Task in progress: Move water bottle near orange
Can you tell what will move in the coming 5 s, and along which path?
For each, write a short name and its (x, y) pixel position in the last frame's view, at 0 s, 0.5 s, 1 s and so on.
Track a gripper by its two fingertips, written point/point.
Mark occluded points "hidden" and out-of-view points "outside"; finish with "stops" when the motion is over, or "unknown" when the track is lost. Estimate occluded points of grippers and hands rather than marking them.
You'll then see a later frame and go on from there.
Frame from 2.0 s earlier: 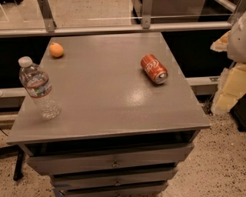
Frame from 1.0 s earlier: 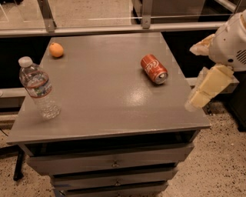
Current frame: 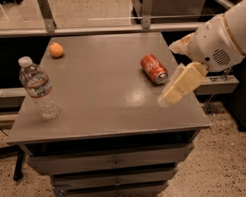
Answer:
clear plastic water bottle: (40, 88) (40, 88) (40, 88) (40, 88) (40, 88) (40, 88) (40, 88) (39, 88) (39, 86) (53, 75) (77, 49)
robot gripper with yellow fingers: (161, 103)/(171, 47) (143, 105)/(156, 53) (114, 108)/(130, 61) (84, 112)/(105, 66) (56, 117)/(79, 70) (42, 118)/(67, 71) (31, 116)/(58, 70) (26, 108)/(47, 75) (29, 100)/(42, 80) (44, 87)/(55, 69) (68, 61)/(78, 46)

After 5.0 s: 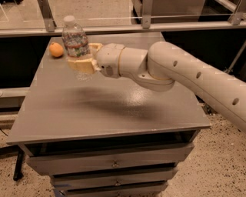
clear plastic water bottle: (77, 49) (77, 49) (80, 45) (82, 37) (80, 25) (77, 20) (74, 18) (69, 22) (63, 26) (64, 29) (64, 32)
robot gripper with yellow fingers: (68, 61)/(78, 46) (68, 61)/(77, 47) (70, 55)/(81, 43) (72, 46)/(83, 35) (71, 35)/(81, 24) (69, 30)/(78, 19) (66, 28)/(75, 18) (62, 31)/(70, 20) (57, 34)/(65, 23) (57, 37)/(65, 25) (58, 40)/(65, 28)

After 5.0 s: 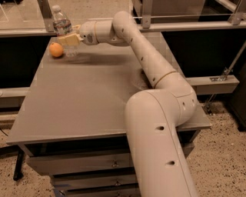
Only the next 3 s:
robot gripper with yellow fingers: (58, 40)/(65, 28) (59, 42)/(66, 30) (61, 43)/(68, 31) (62, 45)/(70, 30) (62, 51)/(74, 29) (72, 52)/(86, 27) (88, 52)/(105, 25)

